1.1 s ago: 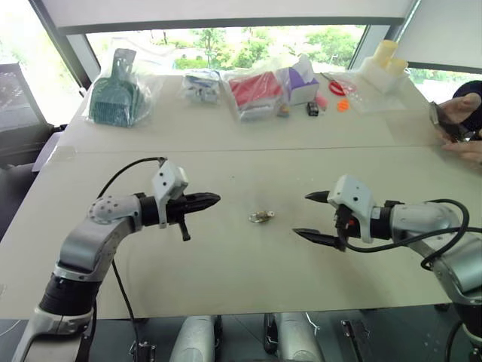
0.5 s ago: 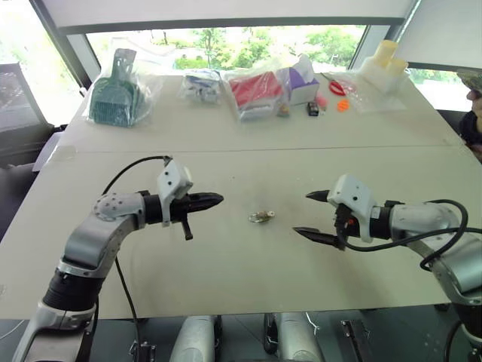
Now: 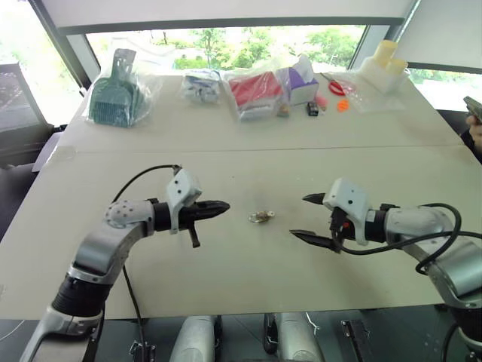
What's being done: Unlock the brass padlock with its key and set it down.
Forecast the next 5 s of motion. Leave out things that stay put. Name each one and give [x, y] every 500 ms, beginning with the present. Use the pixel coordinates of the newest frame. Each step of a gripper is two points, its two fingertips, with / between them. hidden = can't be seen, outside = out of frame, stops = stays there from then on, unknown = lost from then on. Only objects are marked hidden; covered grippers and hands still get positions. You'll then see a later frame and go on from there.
brass padlock: [259, 217] [259, 217] [261, 216] [257, 213] [243, 209] [241, 210] [241, 210] [240, 210] [240, 209] [241, 209] [244, 207]
small silver key: [270, 214] [270, 214] [273, 213] [270, 210] [257, 206] stops
left gripper: [229, 204]/[230, 207] [255, 202]/[269, 232] [262, 207]/[270, 222] [261, 207]/[266, 216] [248, 203]/[252, 213] [247, 204]/[251, 215] [246, 203]/[250, 215] [246, 203]/[249, 215] [246, 203]/[249, 214] [247, 202]/[250, 214] [250, 200]/[252, 212]
right gripper: [302, 198]/[289, 231] [300, 201]/[285, 234] [302, 203]/[287, 235] [297, 197]/[283, 230] [274, 186]/[267, 215] [259, 189]/[257, 211] [258, 188]/[257, 215] [257, 189]/[257, 216] [254, 203]/[255, 208] stops

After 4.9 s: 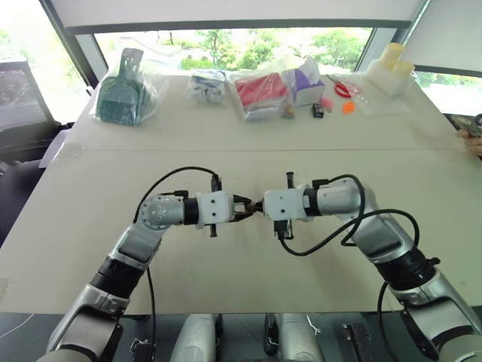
brass padlock: [245, 208] [240, 202] [237, 204] [237, 203] [236, 201] [236, 199] [238, 198] [238, 198] [238, 199] [239, 197] [240, 194]
small silver key: [258, 207] [253, 200] [251, 203] [252, 201] [251, 200] [251, 198] [252, 196] hidden hidden hidden hidden
left gripper: [251, 201]/[253, 213] [245, 195]/[249, 207] [243, 198]/[244, 210] [244, 197]/[244, 209] [243, 196]/[244, 207] [243, 195]/[244, 205] [244, 191]/[245, 203] [241, 190]/[243, 204] [234, 191]/[234, 196] stops
right gripper: [255, 204]/[255, 208] [251, 189]/[253, 199] [244, 179]/[249, 213] [238, 181]/[244, 209] [244, 189]/[246, 200] [244, 191]/[246, 198] [240, 189]/[244, 204] [240, 194]/[243, 201] stops

